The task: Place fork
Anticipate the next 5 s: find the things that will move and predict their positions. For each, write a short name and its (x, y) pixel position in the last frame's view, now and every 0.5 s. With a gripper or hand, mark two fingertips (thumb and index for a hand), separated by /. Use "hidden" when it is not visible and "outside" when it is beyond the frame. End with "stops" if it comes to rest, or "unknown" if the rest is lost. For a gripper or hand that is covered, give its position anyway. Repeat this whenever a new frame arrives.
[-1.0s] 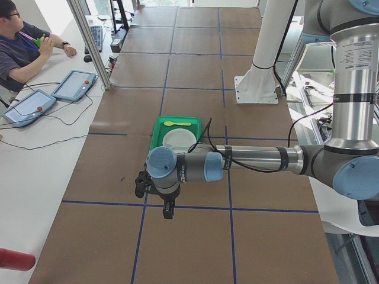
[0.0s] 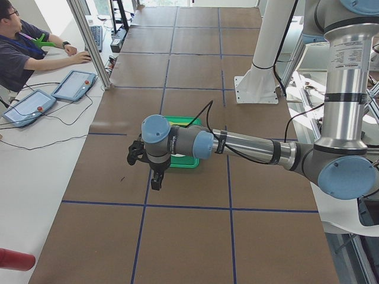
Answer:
robot gripper: (156, 190)/(156, 186) (165, 173)/(165, 169) (173, 155)/(174, 152) (179, 147)/(179, 143) (180, 151)/(180, 147) (181, 153)/(181, 149) (181, 151)/(181, 149) (181, 148)/(181, 146) (181, 145)/(181, 143) (181, 145)/(181, 143) (181, 152)/(181, 150)

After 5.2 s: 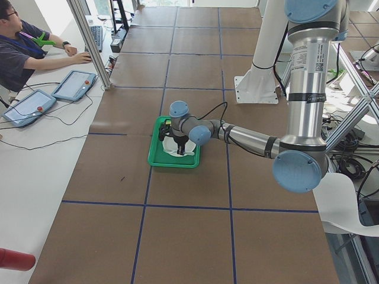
pale green plastic fork: (179, 153) (177, 156) (177, 158) (177, 160) (177, 161) (177, 161) hidden hidden hidden hidden hidden
green-handled grabber tool: (37, 40) (37, 40) (32, 37) (34, 37) (32, 33) (27, 25) (24, 23) (21, 21) stops
robot gripper: (181, 155)/(181, 153) (179, 159)/(179, 157) (179, 160)/(179, 158) (170, 156)/(171, 153) (158, 156)/(159, 152) (143, 158)/(144, 154) (146, 174)/(147, 170) (154, 195)/(155, 190) (162, 215)/(163, 210) stops
human hand on the left: (86, 55)/(91, 56) (52, 32)/(57, 32) (26, 25)/(35, 31) (31, 30)/(38, 33) (32, 29)/(38, 31) (27, 24)/(33, 23) (22, 22)/(28, 21) (17, 22)/(23, 20) (12, 22)/(18, 20) stops
human hand on the right: (69, 55)/(74, 54) (70, 55)/(75, 54) (70, 54)/(75, 54) (70, 54)/(75, 54) (62, 53)/(65, 55) (45, 50)/(44, 56) (38, 42)/(36, 46) (34, 32)/(32, 32) (31, 22)/(27, 19) (27, 22)/(24, 18) (24, 22)/(21, 19)

